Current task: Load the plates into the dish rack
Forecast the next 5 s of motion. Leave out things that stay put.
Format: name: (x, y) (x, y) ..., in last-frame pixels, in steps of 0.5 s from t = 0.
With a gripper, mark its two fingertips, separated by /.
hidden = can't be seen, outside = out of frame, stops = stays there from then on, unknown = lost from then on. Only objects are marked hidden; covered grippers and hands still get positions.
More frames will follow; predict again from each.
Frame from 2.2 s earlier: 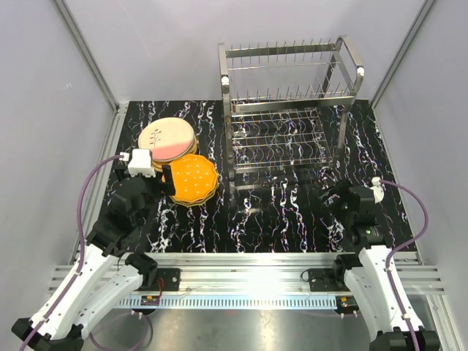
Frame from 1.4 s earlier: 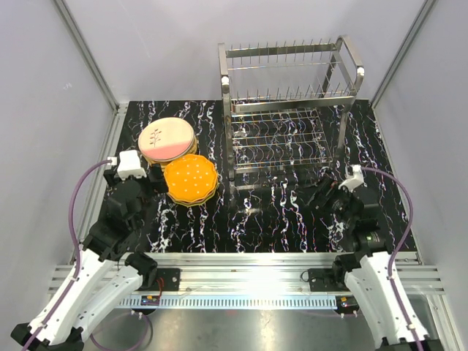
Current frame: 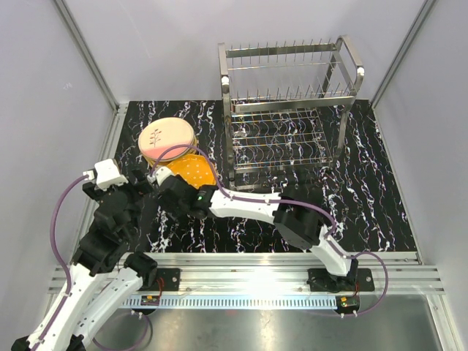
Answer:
orange dotted plate: (190, 178) (191, 177) (191, 176) (191, 177) (192, 176) (192, 174) (191, 172) (194, 173) (197, 175) (203, 180) (211, 189)
robot's left gripper: (109, 180)/(139, 169) (110, 180)/(140, 169) (111, 179)/(141, 169) (112, 179)/(141, 169) (110, 179)/(140, 169) (113, 179)/(143, 169) (128, 177)/(155, 168) (153, 177)/(173, 164) (169, 180)/(183, 166) (175, 174)/(185, 165) (177, 179)/(187, 169)
robot's right gripper: (171, 209)/(183, 197) (176, 205)/(184, 196) (180, 201)/(183, 197) (178, 200)/(180, 197) (176, 196)/(178, 194) (176, 189)/(178, 187) (179, 181)/(181, 180) (182, 182)/(183, 181) (185, 183)/(187, 182) (188, 188)/(189, 187) (192, 190)/(193, 190)

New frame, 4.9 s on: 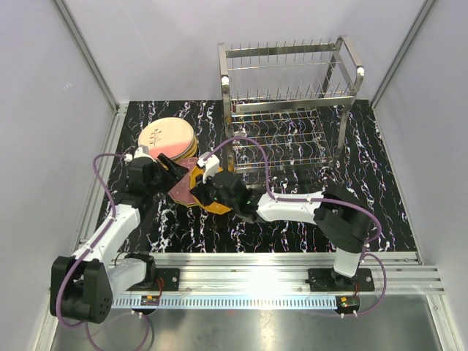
orange dotted plate: (211, 189) (212, 191) (215, 192) (215, 193) (213, 197) (209, 200) (209, 203) (212, 204) (214, 210) (212, 217) (212, 219)
robot's left gripper: (177, 179)/(187, 169) (188, 179)/(201, 170) (197, 182)/(200, 180) (197, 185)/(200, 183) (195, 190)/(199, 188) (192, 193)/(196, 192) (191, 195)/(195, 193) (192, 196)/(196, 195) (196, 201)/(200, 200) (197, 203)/(207, 201) (196, 202)/(216, 200)
robot's right gripper: (192, 190)/(193, 190) (193, 194)/(194, 193) (196, 196)/(196, 195) (191, 198)/(198, 192) (196, 215)/(211, 204) (193, 241)/(214, 224) (203, 229)/(223, 217) (210, 227)/(223, 220) (210, 232)/(216, 227) (208, 237)/(213, 232) (210, 239)/(214, 235)

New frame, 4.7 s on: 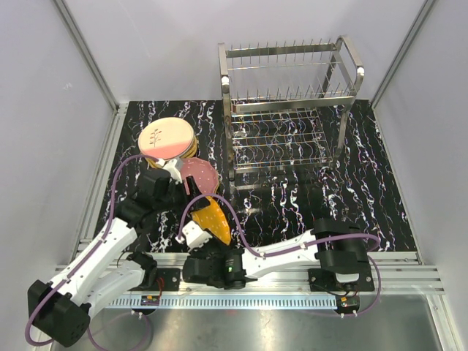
orange dotted plate: (211, 219) (213, 219) (217, 219) (231, 198) (239, 165) (243, 120) (246, 81) (245, 57) (240, 53) stops
robot's left gripper: (196, 204)/(209, 202) (196, 198)/(216, 197) (178, 164)/(203, 164) (156, 179)/(183, 181) (154, 179)/(181, 181) (155, 179)/(182, 180) (157, 180)/(184, 181) (159, 180)/(185, 182) stops
robot's right gripper: (207, 238)/(212, 234) (210, 239)/(215, 235) (217, 240)/(222, 236) (231, 215)/(237, 212) (229, 188)/(235, 185) (236, 131)/(243, 129) (242, 69)/(250, 67) (242, 50)/(249, 49) (235, 46)/(241, 45) stops

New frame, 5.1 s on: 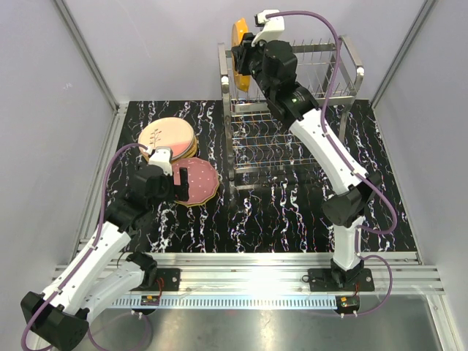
robot's left gripper: (161, 182)/(187, 184) (162, 182)/(188, 184) (162, 182)/(188, 184) (162, 182)/(188, 184) (162, 182)/(188, 185) (163, 182)/(189, 185) (162, 182)/(188, 185) (156, 182)/(183, 184) (143, 181)/(171, 179) (150, 192)/(175, 188) (161, 193)/(184, 185)
robot's right gripper: (233, 49)/(240, 49) (233, 52)/(239, 51) (225, 58)/(235, 57) (226, 59)/(238, 58) (224, 62)/(240, 62) (219, 63)/(243, 62) (230, 63)/(257, 61) (263, 99)/(287, 93) (261, 174)/(272, 166) (251, 214)/(260, 207) (253, 222)/(262, 216)

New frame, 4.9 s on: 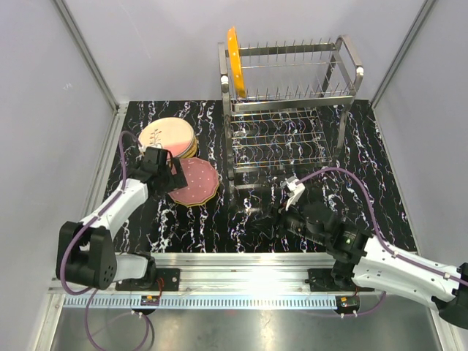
robot's left gripper: (160, 192)/(183, 184) (170, 197)/(184, 189) (175, 190)/(175, 190) (172, 193)/(172, 193) (169, 196)/(169, 196) (169, 196)/(169, 196) (169, 195)/(169, 195) (169, 192)/(169, 192) (168, 187)/(169, 187) (165, 176)/(173, 173) (158, 170)/(177, 163)
robot's right gripper: (253, 222)/(262, 215) (253, 223)/(262, 218) (251, 226)/(261, 220) (236, 231)/(248, 222) (205, 227)/(224, 208) (193, 224)/(207, 203) (188, 216)/(200, 196) (189, 207)/(195, 196) (188, 204)/(191, 198) (185, 203)/(186, 201) (192, 207)/(193, 205)

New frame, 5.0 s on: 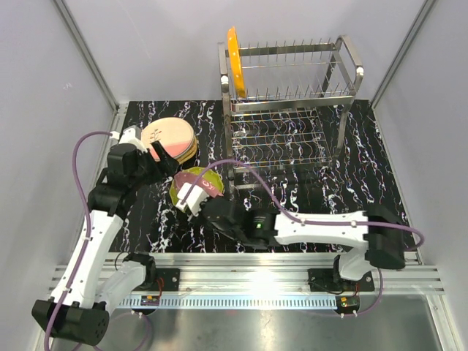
pink dotted plate: (199, 186) (212, 184) (235, 132) (256, 79) (276, 46) (276, 43) (264, 43) (256, 40) (254, 36) stops
robot's left gripper: (158, 169)/(177, 161) (165, 160)/(184, 156) (169, 165)/(188, 164) (196, 160)/(217, 167) (220, 150)/(240, 155) (221, 148)/(236, 150) (218, 138)/(234, 140) (217, 135)/(231, 137) (214, 136)/(232, 139) (208, 128)/(230, 133) (200, 131)/(223, 136)
robot's right gripper: (194, 207)/(196, 204) (216, 204)/(218, 200) (238, 164)/(240, 160) (254, 107)/(258, 104) (271, 60)/(276, 58) (269, 43)/(273, 42) (261, 41)/(264, 40) (253, 35)/(256, 34) (252, 27)/(255, 27) (250, 29)/(252, 29) (248, 33)/(251, 33)

